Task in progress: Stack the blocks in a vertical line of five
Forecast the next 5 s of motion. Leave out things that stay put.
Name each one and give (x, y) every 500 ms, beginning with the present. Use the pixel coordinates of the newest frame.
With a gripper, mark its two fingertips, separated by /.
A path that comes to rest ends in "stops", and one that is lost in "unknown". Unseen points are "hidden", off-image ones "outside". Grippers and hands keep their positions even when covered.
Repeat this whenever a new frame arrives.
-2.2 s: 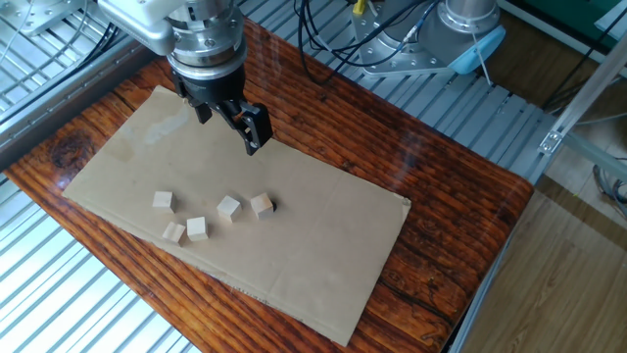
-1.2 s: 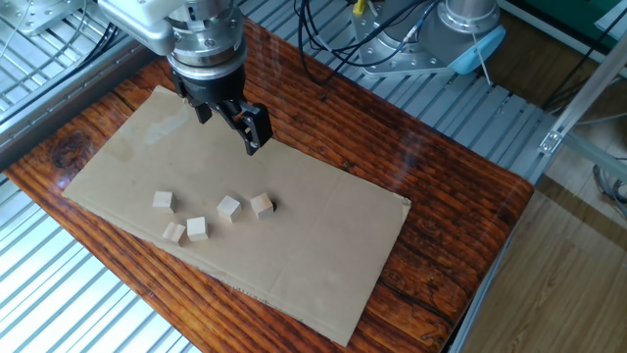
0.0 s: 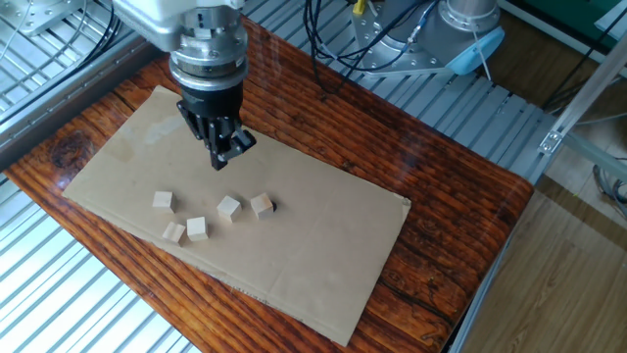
gripper: (219, 163)/(218, 163) (225, 156)/(224, 155) (214, 160)/(214, 159) (221, 162)/(220, 162) (246, 163)/(228, 151) (236, 179)/(216, 165) (241, 176)/(221, 163) (246, 173)/(225, 161) (246, 173)/(230, 163) (256, 181)/(237, 169) (243, 191)/(221, 179)

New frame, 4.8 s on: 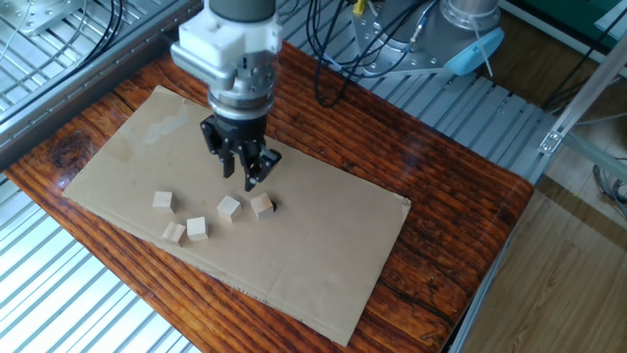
pale wooden cube: (229, 209) (229, 209) (229, 209) (229, 209) (228, 209) (227, 204) (226, 197) (227, 196) (230, 200) (222, 203) (204, 209)
gripper: (250, 186)/(230, 174) (237, 194)/(214, 181) (234, 199)/(210, 187) (234, 210)/(209, 198) (237, 216)/(212, 204) (233, 217)/(219, 209) (230, 207)/(224, 203) (228, 198)/(225, 196) (230, 203)/(230, 203) (223, 204)/(223, 203) (212, 207)/(211, 206)

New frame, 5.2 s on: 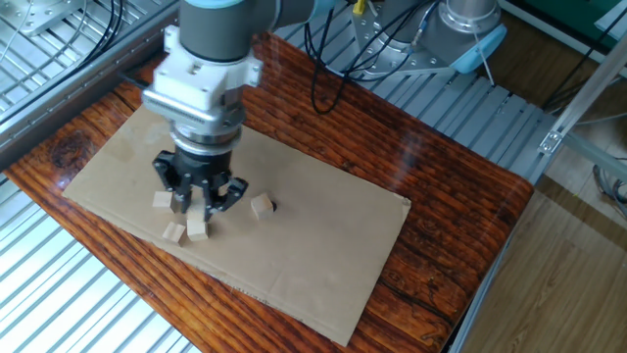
pale wooden cube: (197, 212) (178, 217) (168, 224) (162, 233) (153, 245) (145, 258) (143, 267) (155, 257) (168, 245) (179, 232) (189, 215)
pale wooden cube: (198, 228) (198, 228) (198, 228) (198, 228) (198, 228) (198, 228) (198, 228) (198, 228) (198, 228) (203, 224) (214, 214)
gripper: (200, 212)/(199, 212) (177, 219)/(176, 219) (166, 226)/(165, 226) (167, 229)/(166, 229) (159, 236)/(158, 236) (142, 266)/(142, 266) (142, 269)/(142, 269) (153, 263)/(153, 262) (170, 252)/(170, 251) (180, 233)/(180, 233) (190, 219)/(189, 219)

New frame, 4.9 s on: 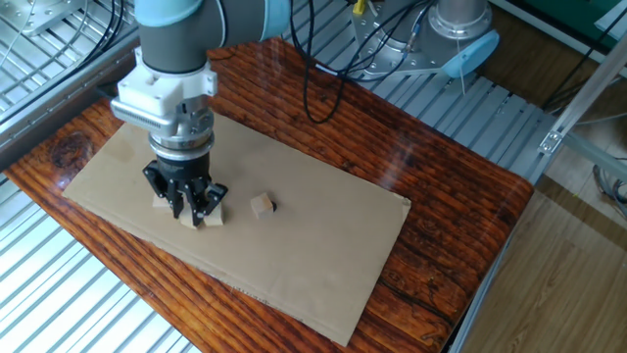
pale wooden cube: (189, 217) (190, 209) (195, 200) (203, 199) (208, 205) (207, 206) (208, 206) (209, 207) stops
gripper: (189, 220)/(189, 220) (190, 209)/(189, 209) (196, 200)/(196, 200) (204, 202)/(203, 202) (208, 208)/(207, 208) (207, 209)/(206, 209) (208, 210)/(207, 210) (218, 213)/(200, 207) (230, 215)/(194, 206) (221, 206)/(197, 200) (205, 218)/(204, 218)

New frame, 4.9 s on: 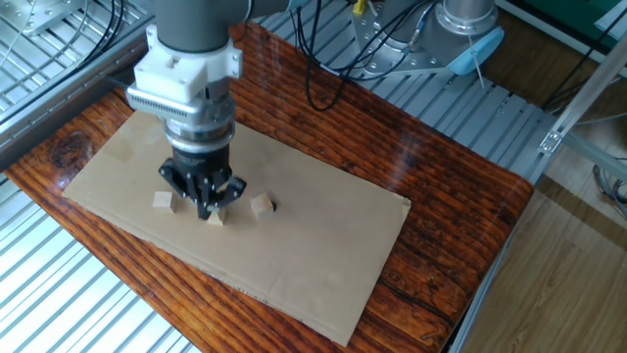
gripper: (206, 214)/(205, 214) (203, 234)/(203, 234) (204, 232)/(203, 232) (204, 227)/(204, 227) (205, 223)/(204, 223) (203, 221)/(202, 220) (209, 237)/(201, 235) (256, 233)/(208, 226) (291, 208)/(240, 210) (290, 203)/(240, 211) (289, 207)/(243, 218)

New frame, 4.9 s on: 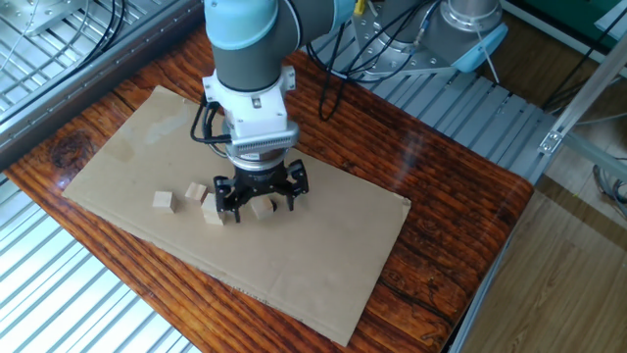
tan wooden cube: (263, 206) (264, 205) (268, 203) (241, 200) (214, 197) (205, 196) (207, 194) (209, 196) (208, 198) stops
gripper: (290, 207)/(241, 217) (285, 207)/(248, 217) (271, 210)/(270, 210) (266, 201)/(266, 201) (224, 203)/(223, 203) (206, 201)/(206, 201) (208, 199)/(208, 198) (212, 200)/(211, 199) (212, 204)/(211, 203) stops

